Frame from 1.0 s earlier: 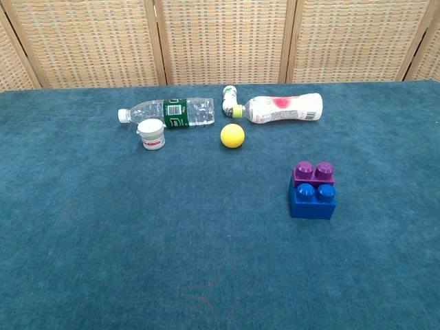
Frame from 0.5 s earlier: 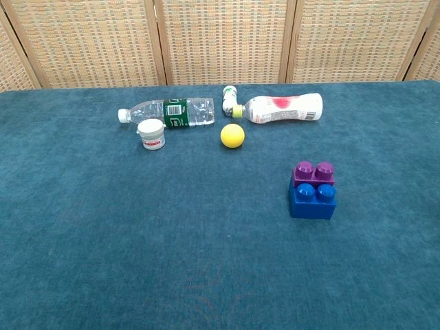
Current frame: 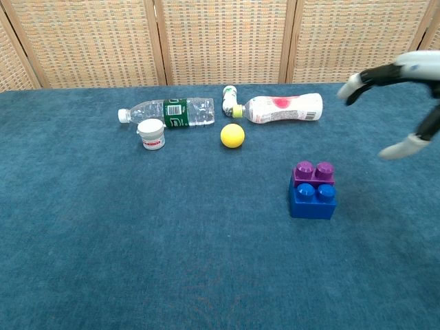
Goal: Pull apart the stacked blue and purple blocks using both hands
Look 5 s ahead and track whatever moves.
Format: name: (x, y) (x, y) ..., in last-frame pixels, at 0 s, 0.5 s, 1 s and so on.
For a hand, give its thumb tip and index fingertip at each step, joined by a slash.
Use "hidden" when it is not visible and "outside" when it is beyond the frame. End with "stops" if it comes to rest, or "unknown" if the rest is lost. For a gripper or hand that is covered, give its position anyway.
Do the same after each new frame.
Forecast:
blue block: (312, 197) (312, 195) (311, 196) (311, 197) (311, 198) (298, 175) (232, 109) (172, 75) (167, 84) (158, 93) (150, 90)
purple block: (314, 175) (312, 173) (313, 174) (313, 175) (314, 175) (303, 152) (247, 86) (197, 68) (192, 77) (184, 84) (177, 82)
right robot hand: (381, 155)/(339, 96) (326, 161)/(305, 136) (307, 165)/(294, 150) (311, 173)/(297, 155) (312, 177)/(301, 162) (301, 153)/(294, 140) (248, 87)/(248, 68) (196, 64)/(203, 52) (191, 73)/(199, 62) (182, 81)/(190, 68) (175, 78)/(183, 66)
left robot hand: outside outside outside outside outside outside outside (0, 72)/(7, 19) (65, 94)/(94, 38) (120, 97)/(142, 57) (138, 105)/(153, 71)

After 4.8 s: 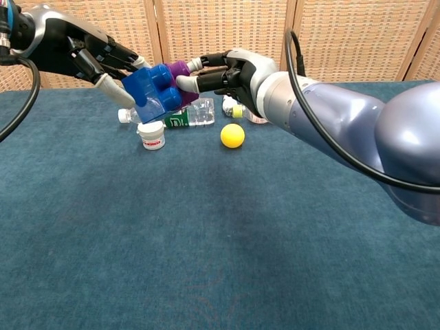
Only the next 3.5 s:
blue block: (153, 92) (147, 87) (151, 85) (151, 85) (148, 83) (99, 84) (30, 104) (17, 161)
purple block: (179, 84) (175, 78) (176, 80) (180, 77) (182, 74) (201, 58) (232, 100) (250, 158)
right robot hand: (177, 80)/(185, 68) (172, 74)/(180, 63) (175, 76)/(181, 64) (181, 73)/(188, 61) (184, 70)/(192, 58) (204, 55)/(212, 43) (235, 97)/(235, 83) (267, 144)/(247, 90)
left robot hand: (133, 105)/(151, 72) (145, 107)/(155, 69) (153, 103)/(158, 69) (151, 103)/(155, 69) (148, 102)/(151, 67) (95, 101)/(101, 65) (19, 122)/(33, 81) (6, 142)/(30, 87)

